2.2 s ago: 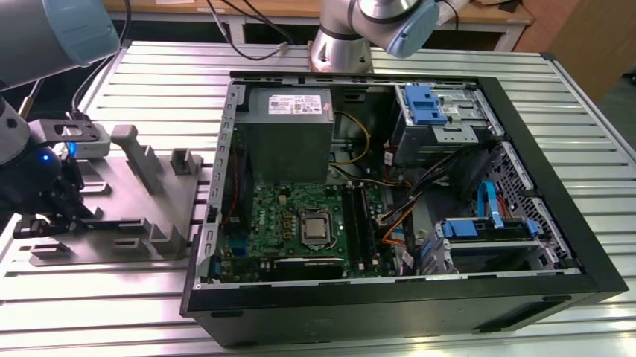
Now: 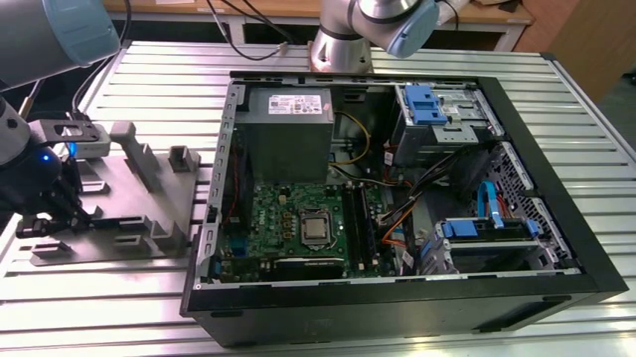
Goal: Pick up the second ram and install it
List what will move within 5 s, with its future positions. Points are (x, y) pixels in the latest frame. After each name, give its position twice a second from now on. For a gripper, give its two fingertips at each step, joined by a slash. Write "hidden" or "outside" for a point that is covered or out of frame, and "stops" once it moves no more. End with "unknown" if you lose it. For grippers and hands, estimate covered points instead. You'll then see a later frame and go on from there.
RAM module: (96, 224) (96, 224) (96, 224) (96, 224) (96, 223) (95, 223) (95, 223) (92, 219) (88, 215) (84, 211) (75, 200)
gripper: (90, 229)/(90, 231) (90, 229)/(90, 231) (90, 229)/(90, 231) (91, 229)/(90, 231) (90, 228)/(89, 230) (90, 228)/(89, 230) (90, 228)/(89, 230) (88, 227)/(87, 229) (82, 221)/(81, 224) (75, 215)/(74, 217) (65, 206)/(64, 208)

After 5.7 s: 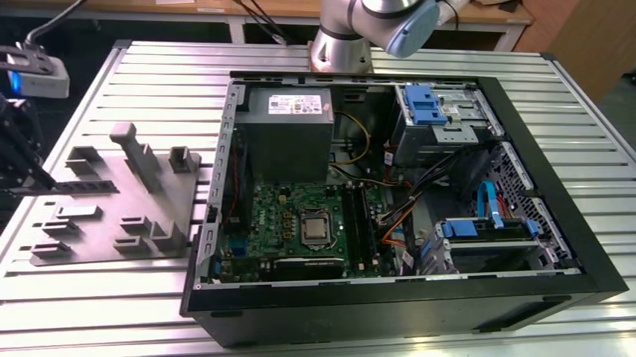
RAM module: (64, 188) (55, 178) (46, 168) (37, 156) (27, 145) (17, 133) (8, 121) (5, 114) (13, 114) (21, 114) (32, 114)
gripper: (52, 194)/(51, 196) (42, 185)/(41, 187) (30, 175)/(29, 177) (18, 164)/(17, 166) (6, 153)/(5, 155) outside outside outside outside outside (19, 124)/(17, 127)

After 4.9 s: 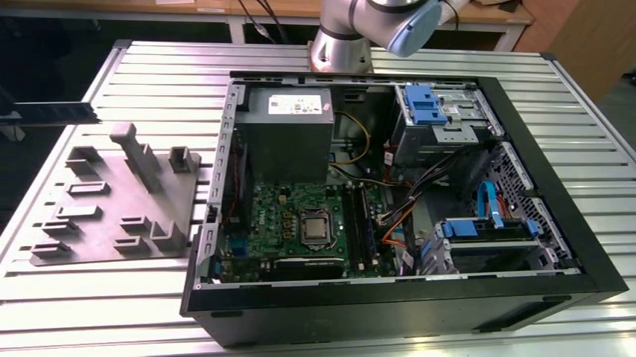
RAM module: (28, 114) (51, 114) (75, 115) (98, 115) (121, 115) (143, 115) (164, 116) (187, 117) (209, 117) (231, 118) (253, 119)
gripper: (14, 124)/(12, 127) (38, 124)/(37, 126) (62, 124)/(61, 126) (85, 124)/(84, 126) (109, 124)/(108, 126) (132, 123)/(131, 126) (155, 124)/(154, 126) (178, 124)/(177, 126) (200, 124)/(200, 127) (222, 125)/(222, 127) (244, 125)/(244, 127)

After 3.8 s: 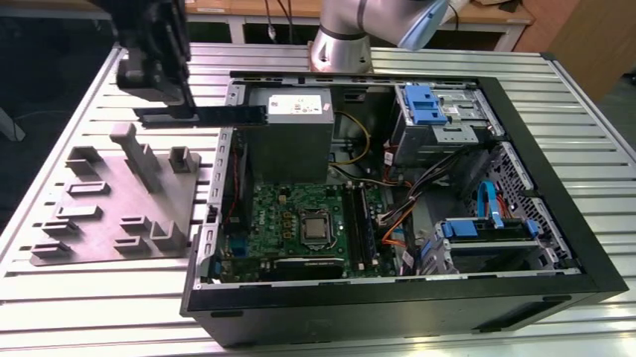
RAM module: (201, 117) (223, 118) (245, 118) (266, 119) (288, 120) (305, 120) (319, 121) (333, 122) (338, 126) (337, 132) (335, 138)
gripper: (191, 124)/(190, 126) (213, 124)/(213, 127) (235, 125)/(235, 127) (257, 125)/(257, 128) (278, 126)/(278, 128) (299, 126)/(299, 129) (320, 126)/(320, 129) (325, 127)/(325, 129) (325, 130)/(325, 132) (324, 136)/(325, 138) (324, 141)/(324, 144)

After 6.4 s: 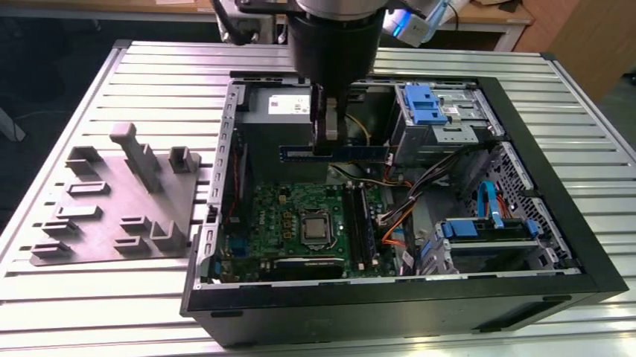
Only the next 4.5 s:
RAM module: (333, 154) (332, 159) (330, 164) (329, 169) (329, 170) (328, 171) stops
gripper: (323, 157)/(323, 159) (322, 162)/(322, 164) (320, 167)/(320, 169) (319, 171)/(319, 173) (318, 176)/(318, 178) stops

